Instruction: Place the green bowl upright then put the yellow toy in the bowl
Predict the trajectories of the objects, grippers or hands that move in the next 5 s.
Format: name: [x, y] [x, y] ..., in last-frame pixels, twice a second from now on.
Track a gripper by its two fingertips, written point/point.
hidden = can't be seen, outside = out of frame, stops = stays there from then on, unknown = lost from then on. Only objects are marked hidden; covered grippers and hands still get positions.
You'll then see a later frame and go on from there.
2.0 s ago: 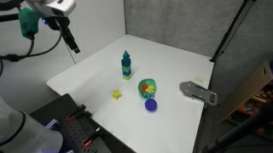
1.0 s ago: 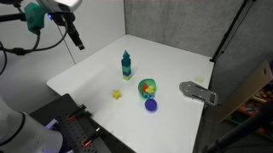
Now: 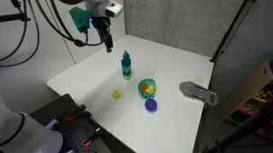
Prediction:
purple ball: [151, 105] [151, 105] [151, 105] [151, 105] [151, 105] [151, 105] [151, 105] [151, 105] [151, 105] [153, 108] [158, 105]
gripper: [109, 52]/[103, 42] [123, 67]/[117, 56] [131, 75]/[125, 64] [133, 75]/[127, 65] [138, 80]/[132, 69] [143, 84]/[137, 73] [146, 84]/[140, 74] [147, 85]/[141, 75] [146, 83]/[142, 78] [146, 83]/[146, 82] [144, 82]/[144, 81]

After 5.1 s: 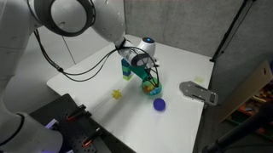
purple ball: [159, 104] [161, 103] [163, 101] [164, 99] stops
gripper: [144, 81]/[144, 81] [148, 81]/[148, 81] [150, 83]/[148, 82] [153, 79]/[147, 74] [149, 78]/[142, 71] [141, 82]/[134, 74] [131, 84]/[123, 77] [122, 90]/[114, 82] [120, 94]/[112, 87] [120, 95]/[111, 89] [118, 97]/[112, 92]

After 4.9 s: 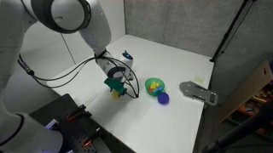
yellow spiky toy: [116, 94] [117, 93] [127, 86] [142, 80] [149, 79] [150, 82] [149, 81] stops
gripper: [119, 96]/[111, 91] [118, 96]/[114, 93] [128, 89]/[124, 86] [144, 82]/[140, 78] [150, 81]/[147, 78] [152, 84]/[148, 79] [156, 78]/[149, 70] [151, 69]/[144, 61] [143, 62]/[133, 54] [138, 56]/[127, 49] [130, 43]/[118, 38]

